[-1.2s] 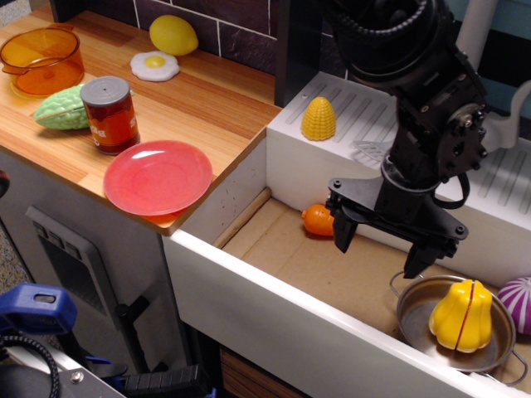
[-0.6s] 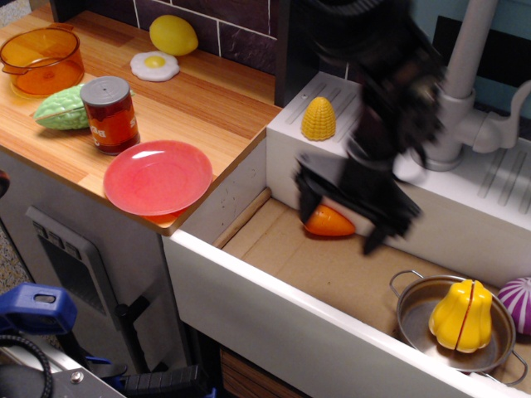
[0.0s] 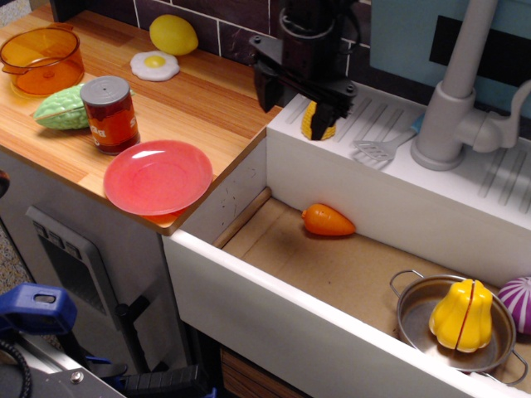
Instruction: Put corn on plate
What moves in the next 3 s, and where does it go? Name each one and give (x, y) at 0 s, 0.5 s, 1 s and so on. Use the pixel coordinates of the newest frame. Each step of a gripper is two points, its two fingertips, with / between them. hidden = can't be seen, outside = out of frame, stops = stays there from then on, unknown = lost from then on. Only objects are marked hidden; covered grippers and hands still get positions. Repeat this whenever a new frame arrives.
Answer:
yellow toy corn: (319, 120) (319, 120) (318, 120) (312, 118) (268, 107) (212, 104) (173, 127)
black robot gripper: (266, 111)/(316, 139) (285, 112)/(334, 135) (290, 115)/(335, 135) (292, 115)/(329, 131) (249, 104)/(286, 122) (192, 101)/(232, 122) (153, 124)/(192, 144)

